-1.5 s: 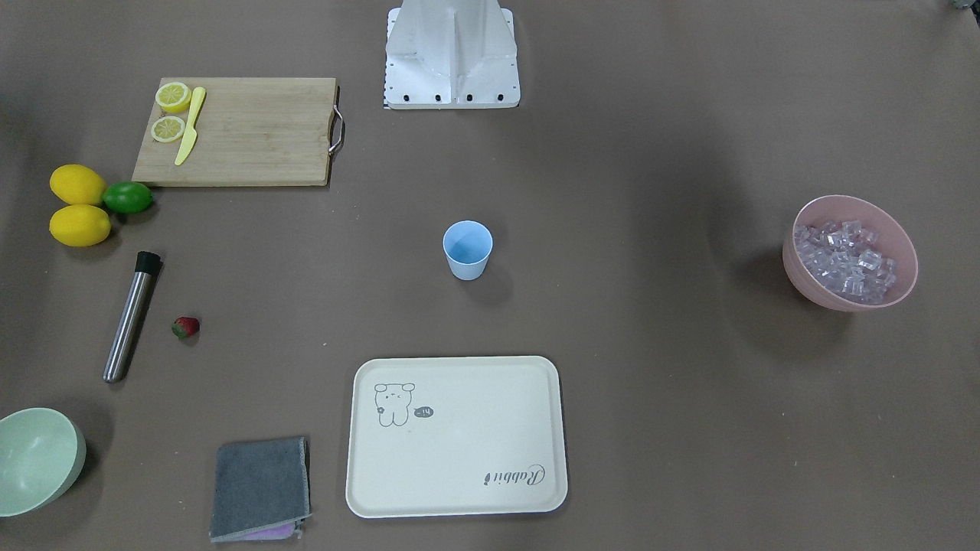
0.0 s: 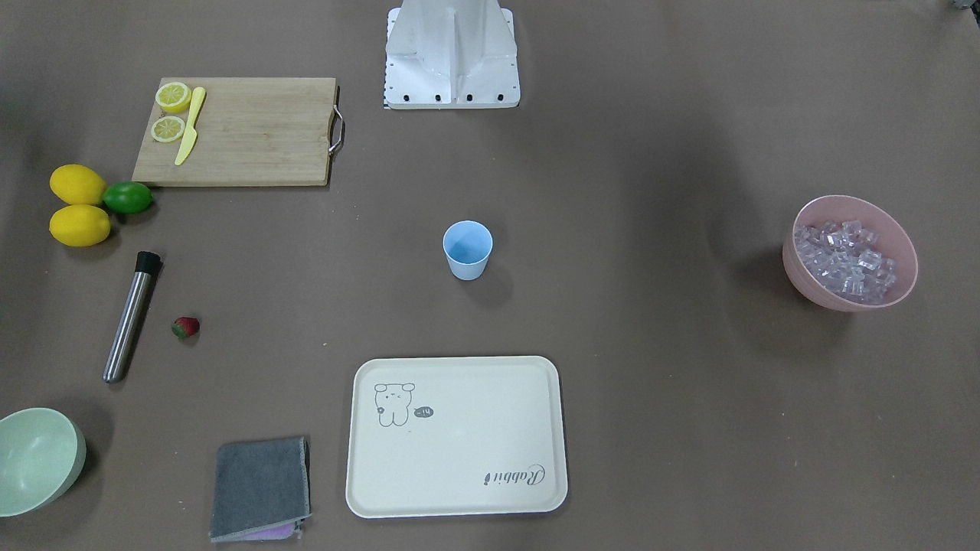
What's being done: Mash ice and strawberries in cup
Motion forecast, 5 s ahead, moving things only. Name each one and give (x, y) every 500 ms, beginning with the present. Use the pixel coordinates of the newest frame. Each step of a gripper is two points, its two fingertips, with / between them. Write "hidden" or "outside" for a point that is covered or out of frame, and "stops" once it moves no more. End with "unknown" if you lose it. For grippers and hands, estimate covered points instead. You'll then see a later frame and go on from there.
robot's left gripper: outside outside outside outside outside/(972, 200) (971, 211)/(914, 217) (921, 214)/(871, 226) (887, 226)/(843, 240) (873, 233)/(829, 247) (862, 234)/(823, 247) (849, 241)/(836, 245)

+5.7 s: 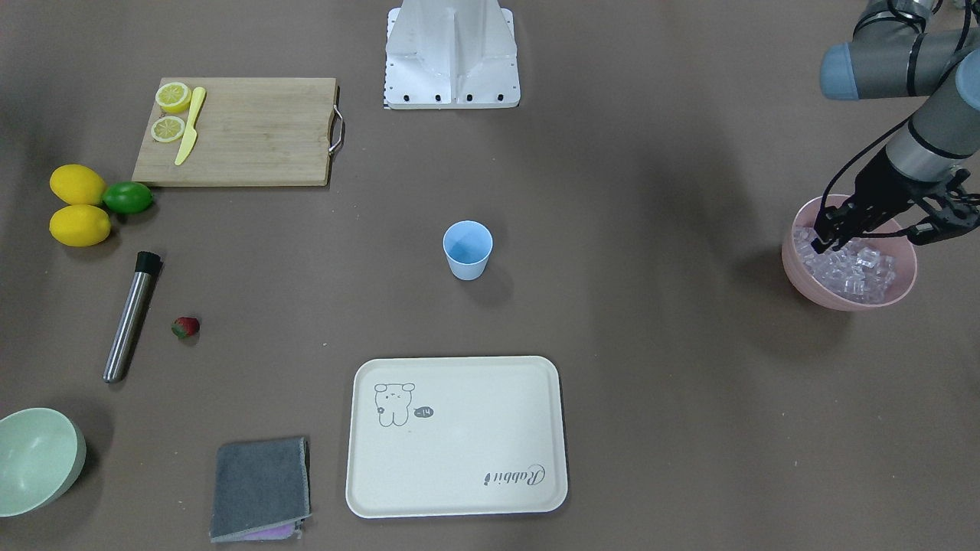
clear ice cube: (822, 249) (708, 242) (594, 235) (508, 232) (494, 241) (480, 250) stops
robot's left gripper: (832, 246)/(818, 249) (758, 260)/(743, 261) (598, 242)/(582, 240) (504, 238)/(488, 236) (489, 239)/(466, 237) (554, 260)/(497, 250) (735, 292)/(675, 269) (867, 264)/(805, 243) (883, 224)/(827, 221) (883, 223)/(833, 227) (865, 223)/(820, 231)

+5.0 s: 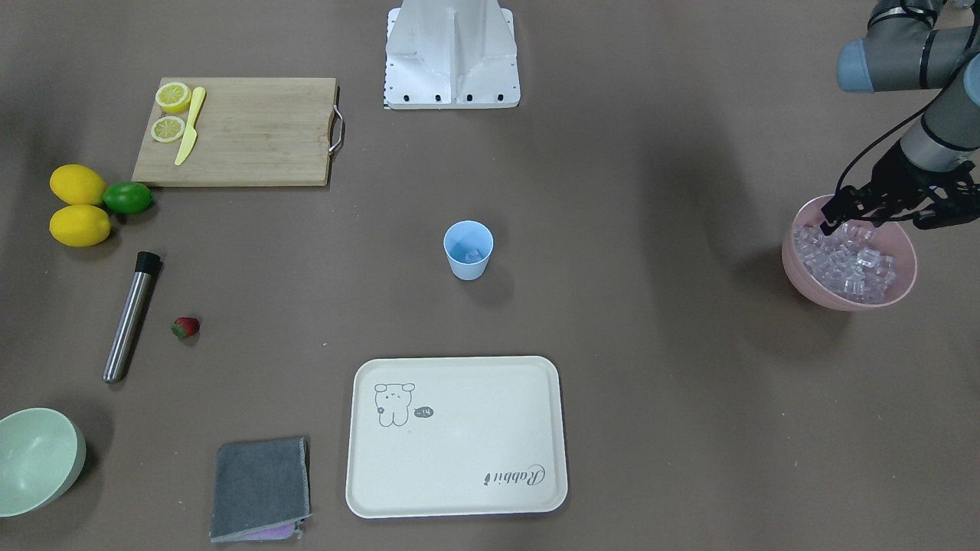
clear ice cube: (836, 233) (836, 233) (836, 233) (781, 235) (680, 239) (602, 244) (537, 249) (471, 254) stops
robot's left gripper: (862, 223)/(818, 231) (854, 224)/(817, 230) (838, 227)/(827, 229) (816, 220)/(805, 220) (721, 242)/(710, 240) (558, 239)/(545, 237) (488, 241)/(475, 239) (499, 242)/(458, 235) (601, 273)/(545, 258) (752, 294)/(694, 274) (866, 281)/(805, 259)

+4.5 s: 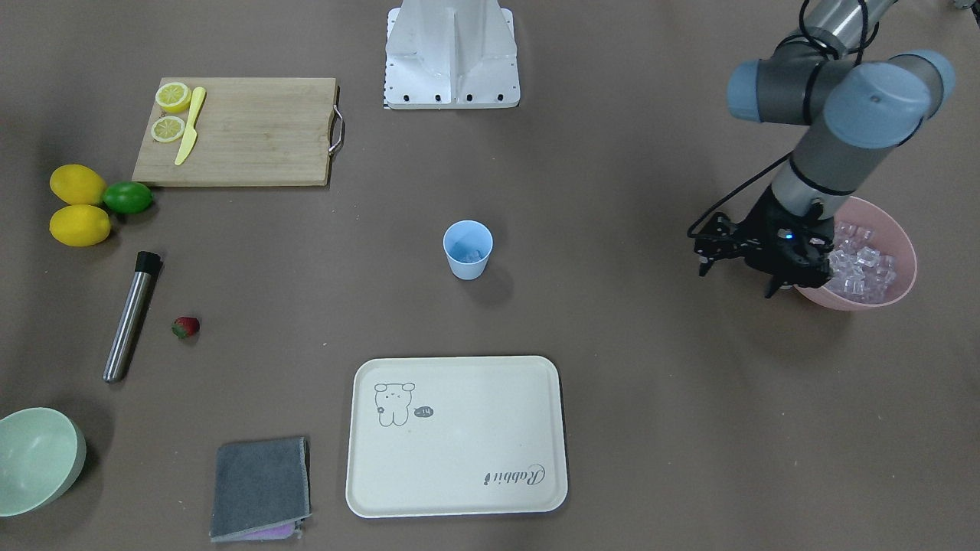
clear ice cube: (870, 259) (870, 259) (870, 259) (870, 258) (871, 258) (845, 256) (772, 252) (714, 248) (616, 242) (519, 236) (466, 237)
robot's left gripper: (752, 294)/(694, 274) (866, 281)/(805, 259) (908, 267)/(848, 247) (909, 268)/(858, 251) (895, 264)/(865, 255) (874, 256)/(857, 250) (808, 256)/(791, 251) (642, 239)/(626, 235) (528, 214)/(512, 211) (481, 226)/(466, 223) (476, 239)/(451, 235)
robot's right gripper: outside outside (2, 215)/outside (5, 210)/outside (6, 210)/outside (15, 211)/outside (79, 229)/(14, 256) (146, 259)/(80, 285) (170, 293)/(107, 319) (200, 302)/(139, 327) (210, 312)/(154, 336)

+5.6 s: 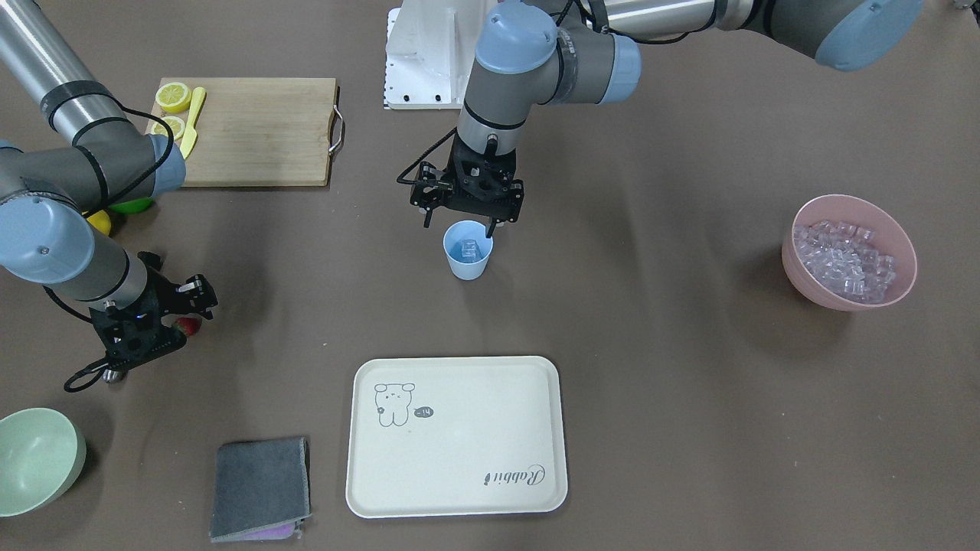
red strawberry: (185, 328) (202, 326) (219, 324) (283, 302) (385, 263) (458, 239) (478, 240) (471, 249) (465, 257) stops
robot's left gripper: (487, 237)/(431, 227) (490, 239)/(434, 230) (558, 265)/(500, 255) (713, 279)/(655, 265) (829, 266)/(771, 254) (930, 240)/(870, 230) (954, 217)/(895, 208) (957, 216)/(897, 208) (972, 216)/(913, 211) (978, 214)/(918, 208) outside/(923, 205)
robot's right gripper: (209, 317)/(163, 336) (200, 322)/(173, 333) (219, 328)/(196, 337) (291, 304)/(268, 312) (400, 268)/(377, 276) (486, 231)/(464, 239) (493, 241)/(471, 248) (478, 235)/(443, 246) (427, 249)/(369, 263) (278, 292)/(214, 300) (169, 308)/(108, 307)

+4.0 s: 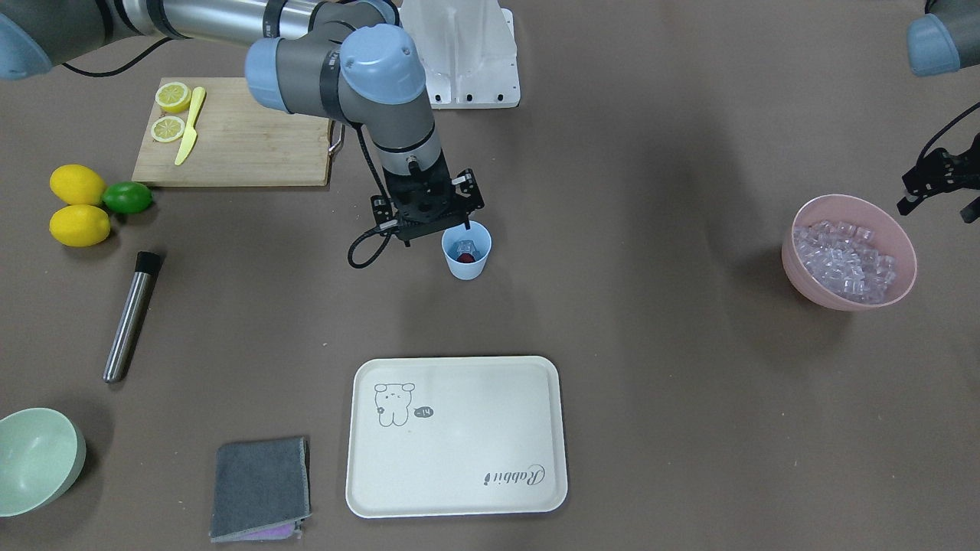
steel muddler with black tip: (132, 315) (132, 315) (132, 315) (132, 315) (132, 316) (133, 316) (164, 304) (279, 258) (383, 218) (449, 199) (466, 201)
robot's left gripper: (971, 217)/(912, 211) (977, 214)/(918, 209) outside/(923, 205) outside/(926, 205) outside/(928, 203) outside/(936, 198) outside/(937, 197) outside/(937, 190) outside/(938, 185) outside/(940, 181) outside/(939, 177)
robot's right gripper: (436, 245)/(378, 260) (293, 290)/(230, 299) (174, 306)/(112, 306) (151, 339)/(97, 338) (135, 349)/(99, 348) (127, 354)/(108, 353) (158, 340)/(138, 343) (276, 266)/(254, 276) (421, 218)/(402, 234) (472, 201)/(454, 219) (486, 204)/(467, 219)

